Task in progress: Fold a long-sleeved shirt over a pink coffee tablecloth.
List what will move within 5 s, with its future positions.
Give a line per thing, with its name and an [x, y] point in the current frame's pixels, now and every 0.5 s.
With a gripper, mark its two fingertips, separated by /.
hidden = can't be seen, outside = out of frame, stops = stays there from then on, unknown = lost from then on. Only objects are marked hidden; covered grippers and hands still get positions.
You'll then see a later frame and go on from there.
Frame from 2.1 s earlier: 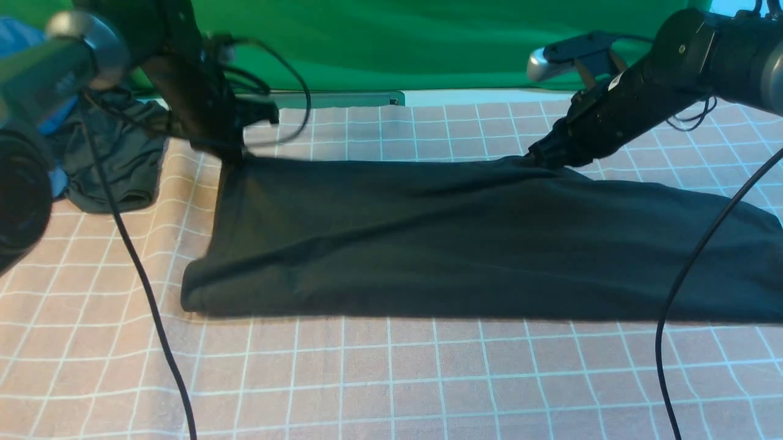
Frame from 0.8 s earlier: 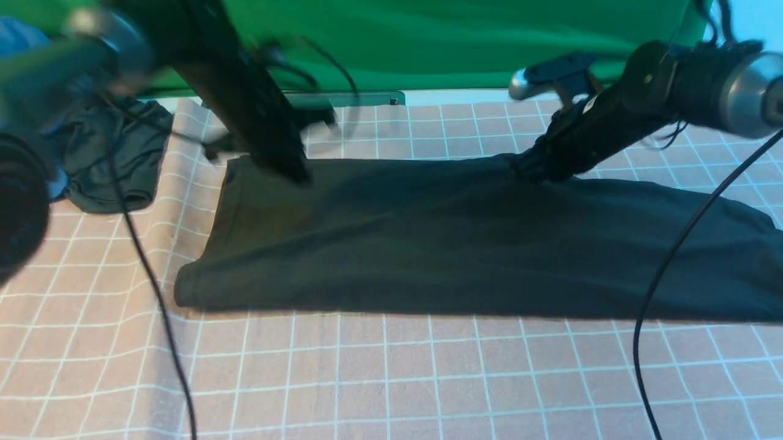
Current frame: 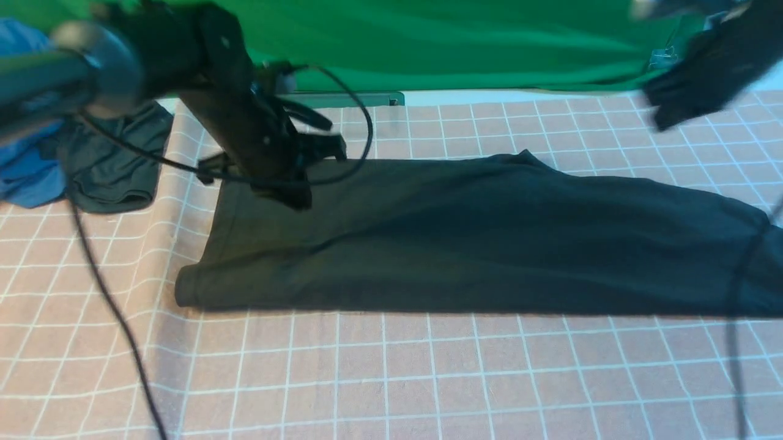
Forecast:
dark long-sleeved shirt: [477, 238] [477, 238] [477, 238] [477, 238] [520, 238] [544, 233] [480, 219] [436, 229] [427, 233] stops
robot's left gripper: [303, 203]/[304, 202] [286, 284]/[287, 283] [271, 254]/[272, 254] [259, 266]/[260, 266] [254, 256]/[255, 256] [214, 238]/[215, 237] [186, 234]/[188, 234] [183, 247]/[184, 247] [182, 249]/[184, 248] [235, 216]/[236, 216] [306, 223]/[308, 222]
robot's right gripper: [661, 126]/[664, 125] outside [779, 250]/outside [748, 263]/outside outside outside [465, 101]/[474, 101] [340, 161]/[350, 161] [293, 191]/[326, 195] [465, 131]/[468, 130] [511, 215]/[514, 214]

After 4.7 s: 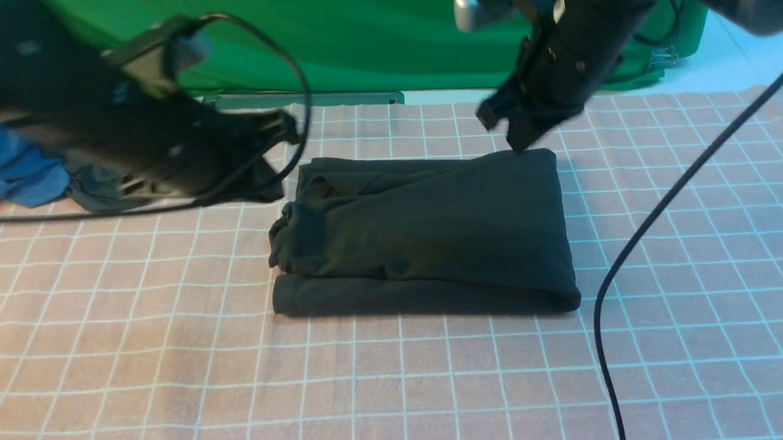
robot's left gripper: [274, 188]/[276, 187] [299, 267]/[300, 267] [256, 161]/[257, 160] [260, 201]/[281, 193] [280, 211]/[302, 203] [293, 201]/[296, 200] [280, 147]/[283, 147] [278, 182]/[281, 181] [249, 142]/[277, 139] [323, 217]/[324, 216] [287, 254]/[288, 253]
robot's right gripper: [513, 145]/[516, 144] [516, 236]/[519, 235] [560, 262]/[563, 261] [558, 264]/[561, 263] [557, 263]/[560, 262] [556, 263]/[560, 262] [553, 258]/[557, 257] [550, 258]/[557, 256] [539, 230]/[557, 224] [489, 184]/[492, 183] [494, 212]/[497, 211]

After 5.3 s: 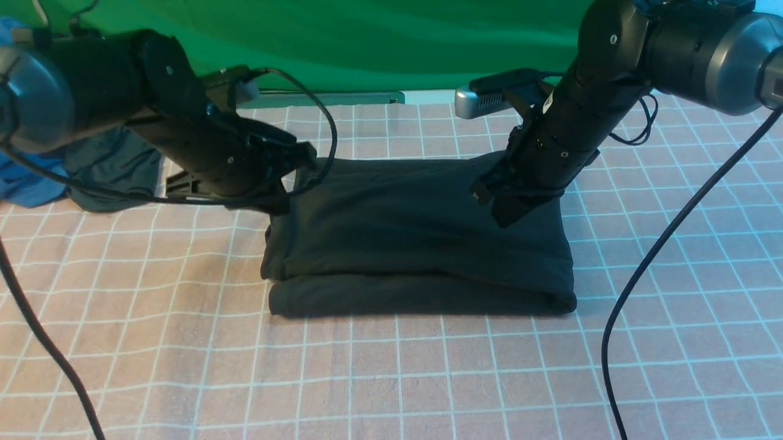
robot's left gripper: [283, 205]/[284, 205] [234, 180]/[236, 179] [189, 268]/[190, 267] [187, 270]/[188, 270] [187, 270]/[188, 269] [187, 273]/[188, 273] [254, 202]/[255, 202] [356, 233]/[357, 233] [315, 261]/[316, 261] [397, 209]/[398, 208] [452, 279]/[453, 279]
robot's right gripper: [498, 218]/[500, 217] [420, 162]/[432, 151] [349, 191]/[370, 167] [364, 190]/[368, 184] [363, 164]/[365, 162] [362, 183]/[384, 156] [500, 186]/[502, 185] [494, 257]/[497, 256] [536, 298]/[539, 297] [550, 257]/[553, 255] [559, 290]/[562, 289]

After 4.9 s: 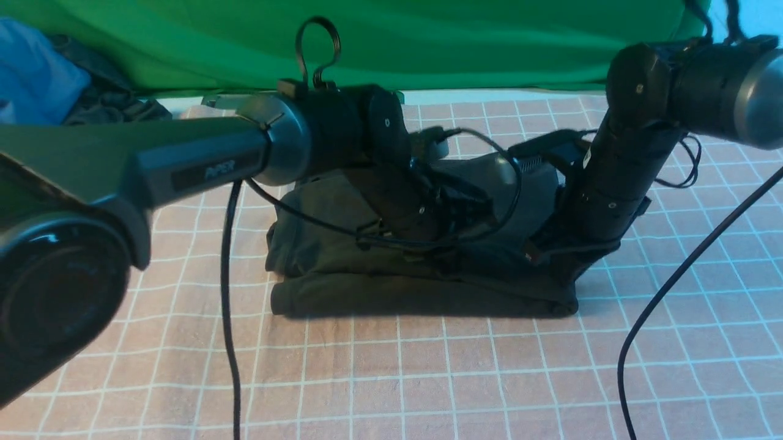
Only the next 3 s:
robot's left gripper: [459, 267]/[460, 267] [446, 259]/[447, 258] [297, 205]/[298, 205] [266, 281]/[268, 281] [172, 138]/[174, 138] outside outside
robot's right gripper: [557, 278]/[560, 277] [578, 288]/[581, 287] [552, 274]/[554, 273] [566, 314]/[568, 313] [631, 118]/[635, 117] outside outside

